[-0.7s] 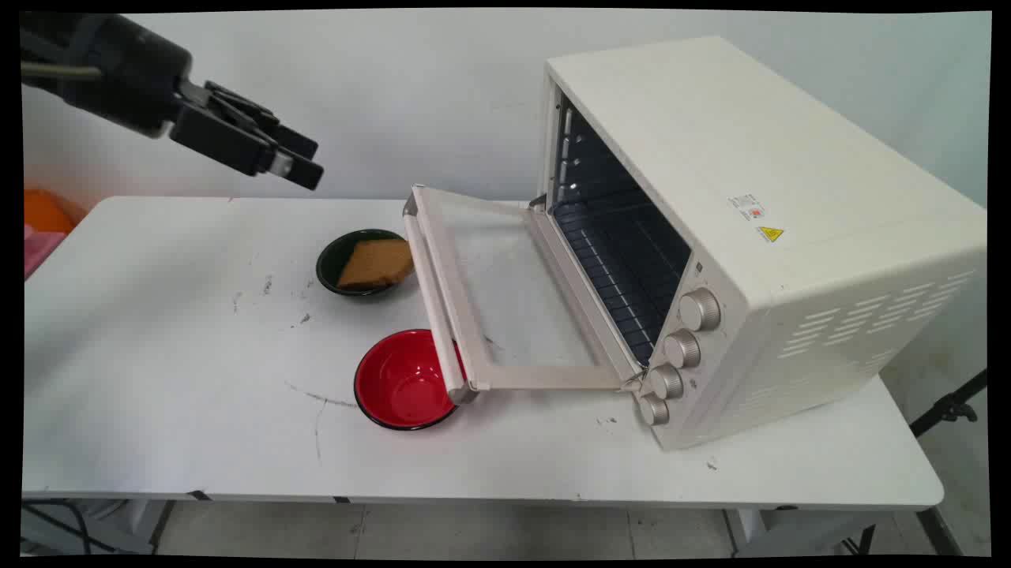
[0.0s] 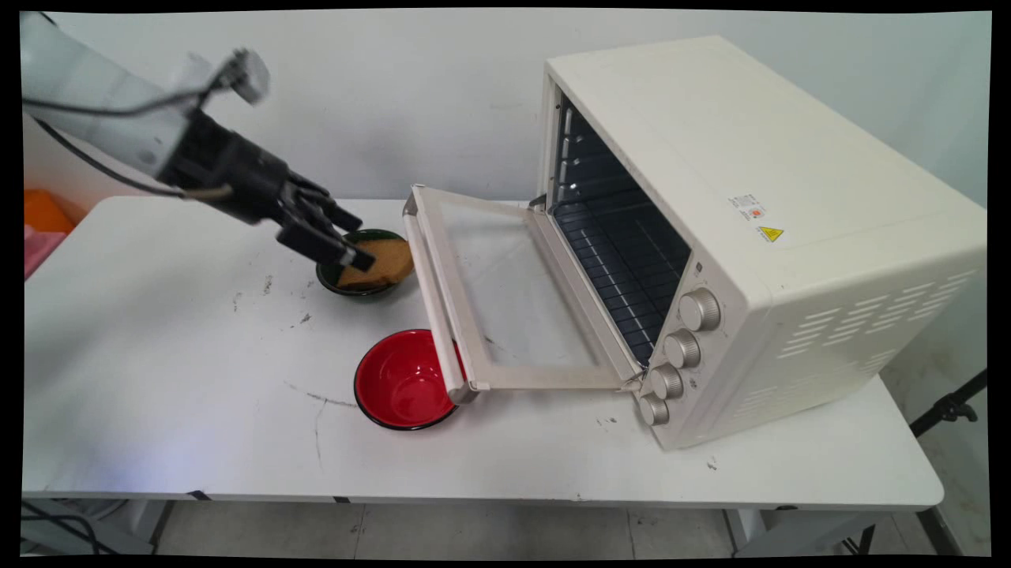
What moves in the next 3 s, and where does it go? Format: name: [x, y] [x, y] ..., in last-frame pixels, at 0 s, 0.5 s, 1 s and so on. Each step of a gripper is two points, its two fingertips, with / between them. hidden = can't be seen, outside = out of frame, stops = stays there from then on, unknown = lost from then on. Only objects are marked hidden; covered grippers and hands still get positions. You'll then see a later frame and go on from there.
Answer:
oven door with glass window: [505, 290] [505, 290] [505, 290] [507, 288] [517, 275] [539, 256] [582, 233]
black robot gripper: [370, 263]/[357, 224] [393, 281]/[385, 248] [416, 298]/[413, 271] [437, 309]/[441, 289] [451, 287]/[463, 273] [466, 244]/[478, 235] [474, 203]/[484, 195]

